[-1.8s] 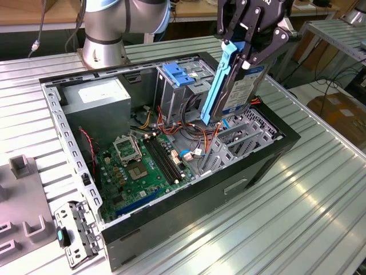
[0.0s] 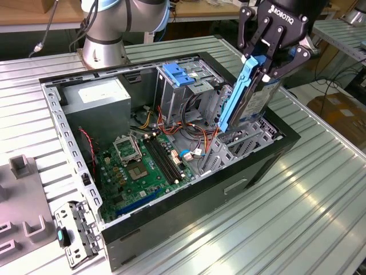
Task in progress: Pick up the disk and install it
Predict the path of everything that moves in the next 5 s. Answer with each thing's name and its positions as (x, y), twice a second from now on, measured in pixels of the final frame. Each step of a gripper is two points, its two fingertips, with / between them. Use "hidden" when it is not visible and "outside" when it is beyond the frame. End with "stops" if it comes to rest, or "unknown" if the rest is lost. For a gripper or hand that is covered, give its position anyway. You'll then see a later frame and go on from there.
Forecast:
hard disk in blue caddy: (254, 91) (254, 93) (254, 95) (254, 97) (254, 98) (253, 100) (253, 101) (253, 103) stops
gripper: (246, 78)/(257, 88) (246, 81)/(256, 91) (245, 83)/(256, 93) (245, 84)/(255, 94) (245, 87)/(256, 97) (245, 90)/(255, 100) (245, 91)/(255, 101) (244, 91)/(255, 101) stops

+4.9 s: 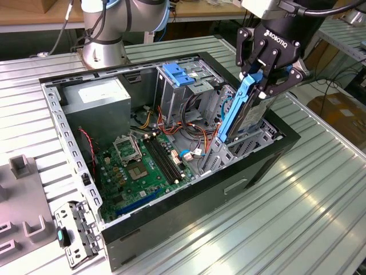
hard disk in blue caddy: (252, 104) (252, 105) (252, 106) (251, 107) (251, 108) (243, 124) (235, 141) (232, 147) stops
gripper: (243, 93)/(253, 103) (243, 94)/(253, 104) (242, 95)/(252, 105) (241, 97)/(251, 107) (241, 97)/(251, 107) (239, 94)/(254, 109) (238, 98)/(252, 113) (240, 108)/(245, 114) (242, 114)/(243, 114) stops

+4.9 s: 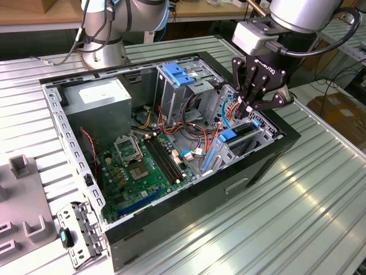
gripper: (242, 115)/(242, 115) (242, 115)/(242, 115) (244, 114)/(245, 114) (252, 111)/(252, 111) (256, 109)/(256, 110) (257, 108)/(258, 108) (263, 106)/(263, 106) (268, 103)/(268, 103) (269, 101)/(270, 101) stops

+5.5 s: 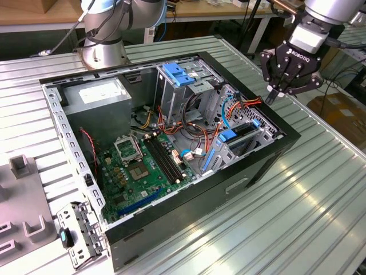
gripper: (270, 100)/(270, 100) (270, 99)/(270, 100) (270, 98)/(270, 98) (265, 94)/(268, 96) (260, 91)/(266, 94) (259, 93)/(266, 95) (261, 93)/(267, 95) (261, 93)/(267, 95) (261, 93)/(267, 95) (260, 94)/(267, 96) (259, 96)/(266, 97)

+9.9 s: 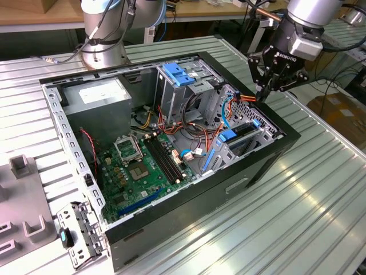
black power connector with coloured wires: (258, 100) (258, 100) (256, 101) (253, 103) stops

